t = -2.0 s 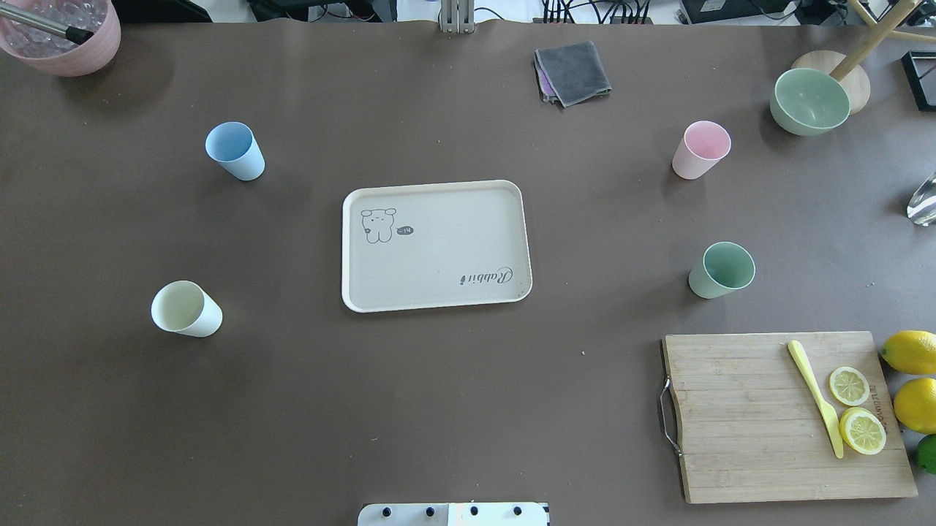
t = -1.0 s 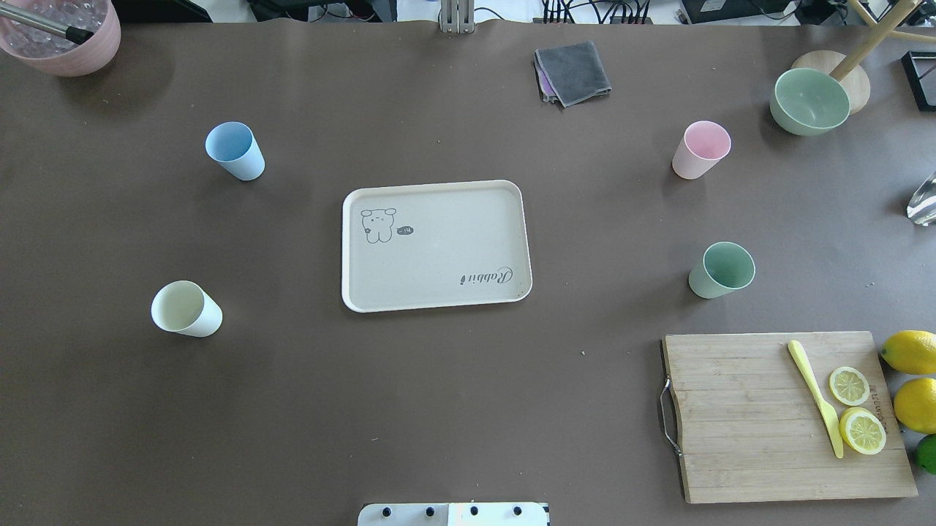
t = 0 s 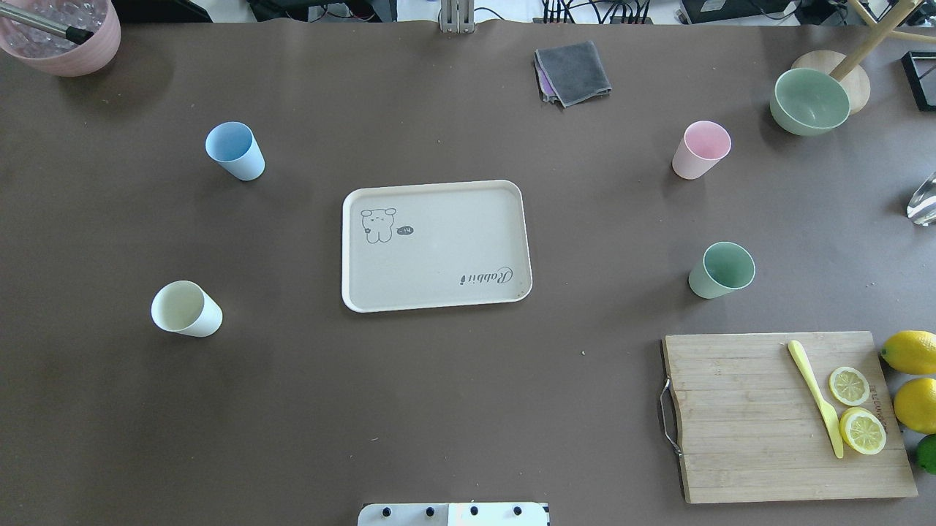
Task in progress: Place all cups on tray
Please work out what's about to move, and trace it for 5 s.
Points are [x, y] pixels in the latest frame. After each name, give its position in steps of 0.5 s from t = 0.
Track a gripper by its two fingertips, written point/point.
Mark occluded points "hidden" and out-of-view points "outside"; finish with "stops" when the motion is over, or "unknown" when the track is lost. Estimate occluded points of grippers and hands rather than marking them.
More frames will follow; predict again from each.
green cup: [721, 270] [721, 270] [721, 270] [721, 270] [721, 270] [721, 272] [708, 270] [667, 245] [636, 235] [595, 237] [557, 244]
cream cup: [186, 308] [186, 308] [186, 308] [186, 308] [186, 308] [186, 308] [186, 308] [186, 308] [186, 308] [186, 308] [210, 297]
robot's left gripper: outside outside outside outside outside outside outside/[3, 251] [50, 290]/[105, 284] [117, 303]/[169, 298] [143, 308]/[179, 304] [179, 302]/[180, 301]
robot's right gripper: outside [919, 199]/outside [832, 239]/[880, 229] [765, 275]/[808, 266] [739, 271]/[775, 264] [732, 274]/[753, 270] [730, 273]/[731, 273] [683, 246]/[685, 246] [653, 237]/[655, 237] [615, 239]/[617, 239] [576, 249]/[578, 249]

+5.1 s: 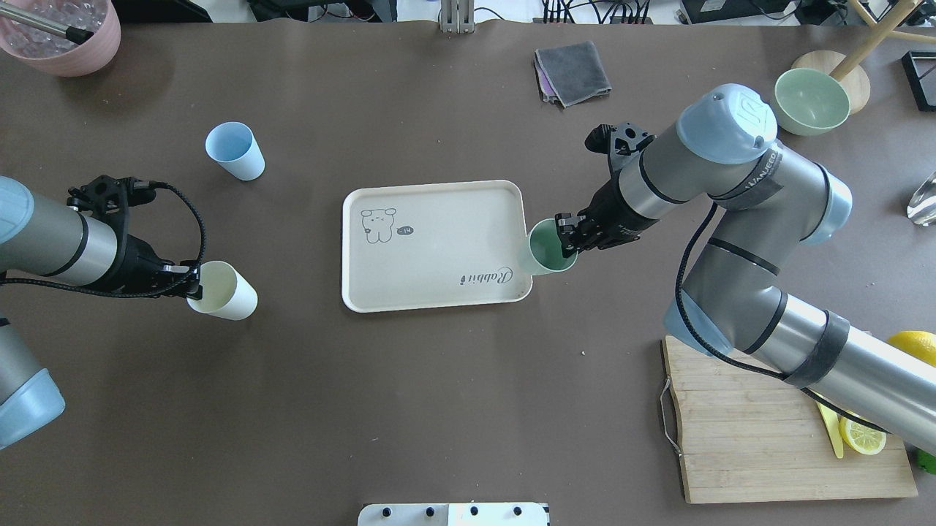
green cup: [548, 247] [518, 265] [505, 267] stops
cream cup: [222, 291] [326, 268] [369, 269] stops
pink cup: hidden [701, 149] [701, 149] [701, 149] [701, 149] [701, 149] [701, 149] [695, 146] [657, 127] [561, 126] [513, 142]
robot's left gripper: [197, 293]/[198, 293] [301, 264]/[303, 264] [350, 267]/[351, 267] [332, 254]/[361, 249] [258, 200]/[315, 194] [201, 169]/[260, 166] [193, 163]/[253, 160] [149, 133]/[209, 135] [143, 127]/[200, 126] [183, 151]/[232, 150] [208, 167]/[233, 166]
robot's right gripper: [566, 251]/[568, 251] [534, 271]/[535, 271] [516, 262]/[540, 265] [565, 193]/[617, 201] [677, 135]/[730, 136] [708, 127]/[755, 129] [705, 145]/[747, 147] [709, 153]/[725, 154] [667, 129]/[668, 129] [579, 130]/[580, 130] [531, 146]/[533, 147]

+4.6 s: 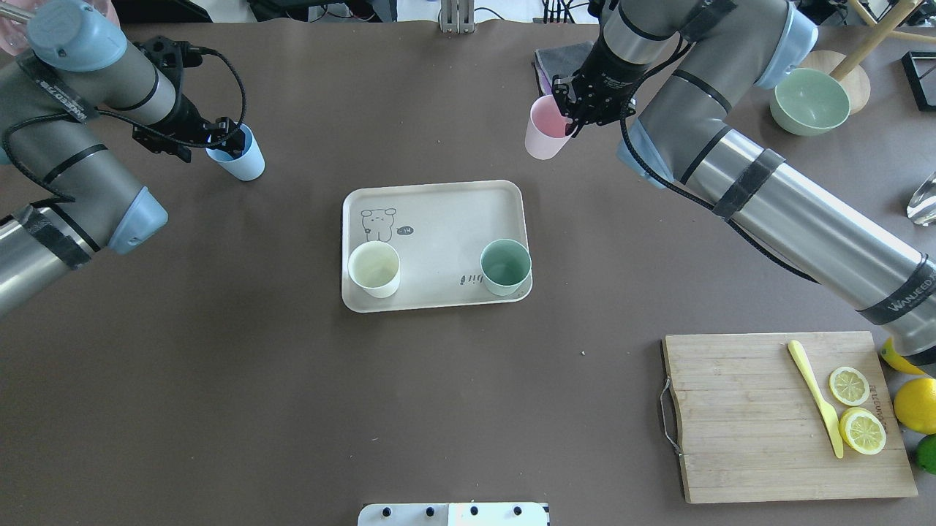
pink cup: [550, 127] [506, 145] [489, 170] [481, 186] stops
blue cup: [235, 150] [242, 154] [275, 147] [330, 173] [365, 210] stops
robot's left gripper: [188, 156]/[236, 155] [213, 164]/[230, 164] [259, 139]/[261, 139] [325, 184]/[326, 184] [341, 215]/[347, 214] [225, 181]/[282, 181] [42, 165]/[106, 177] outside outside outside outside
robot's right gripper: [571, 132]/[572, 132] [525, 151]/[526, 151] [502, 179]/[505, 180] [486, 178]/[525, 186] [488, 167]/[540, 178] [551, 134]/[602, 146] [708, 112]/[757, 115] [823, 118]/[872, 111] [860, 135]/[909, 126] [875, 150]/[924, 142] [896, 164]/outside

